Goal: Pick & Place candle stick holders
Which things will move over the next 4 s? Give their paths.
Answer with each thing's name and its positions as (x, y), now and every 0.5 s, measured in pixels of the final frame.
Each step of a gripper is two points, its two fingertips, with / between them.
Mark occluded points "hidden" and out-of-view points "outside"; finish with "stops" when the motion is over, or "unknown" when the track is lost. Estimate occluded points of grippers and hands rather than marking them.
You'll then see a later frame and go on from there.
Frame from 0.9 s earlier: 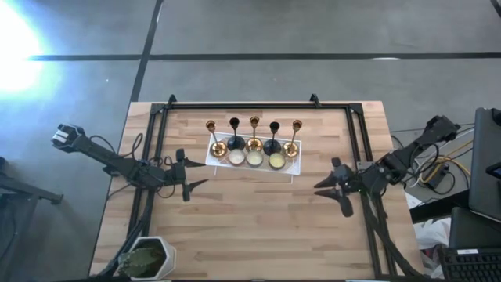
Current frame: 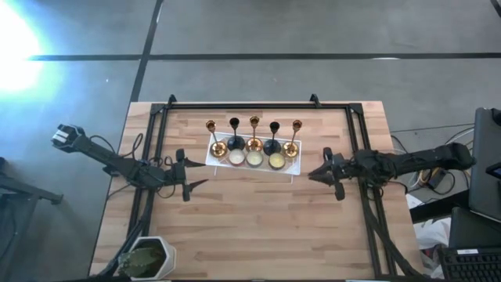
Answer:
robot's right gripper: (308, 179)/(307, 177) (311, 175)/(310, 173) (311, 161)/(312, 159) (313, 165)/(313, 163) (317, 163)/(317, 161) stops

